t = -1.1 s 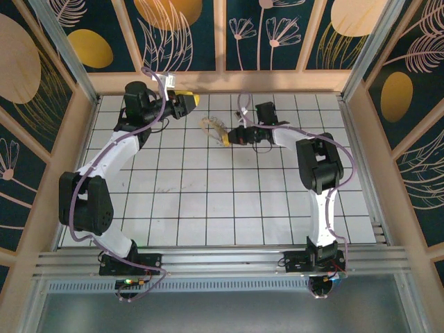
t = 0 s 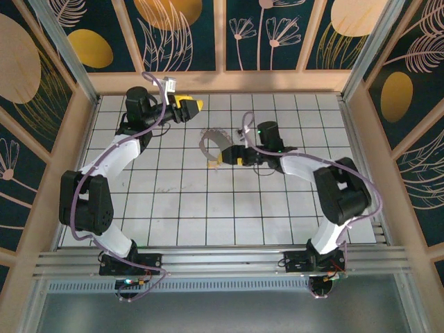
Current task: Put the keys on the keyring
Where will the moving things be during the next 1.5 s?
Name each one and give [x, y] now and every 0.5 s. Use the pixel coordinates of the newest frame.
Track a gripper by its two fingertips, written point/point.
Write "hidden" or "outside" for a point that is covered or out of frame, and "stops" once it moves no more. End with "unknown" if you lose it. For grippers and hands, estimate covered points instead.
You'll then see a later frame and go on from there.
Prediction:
robot's left gripper: [191, 99]/[201, 102] [166, 107]/[184, 110] [119, 136]/[145, 133] [122, 159]/[146, 156]
robot's right gripper: [219, 158]/[228, 159] [262, 121]/[280, 124] [308, 143]/[331, 151] [302, 154]/[325, 159]

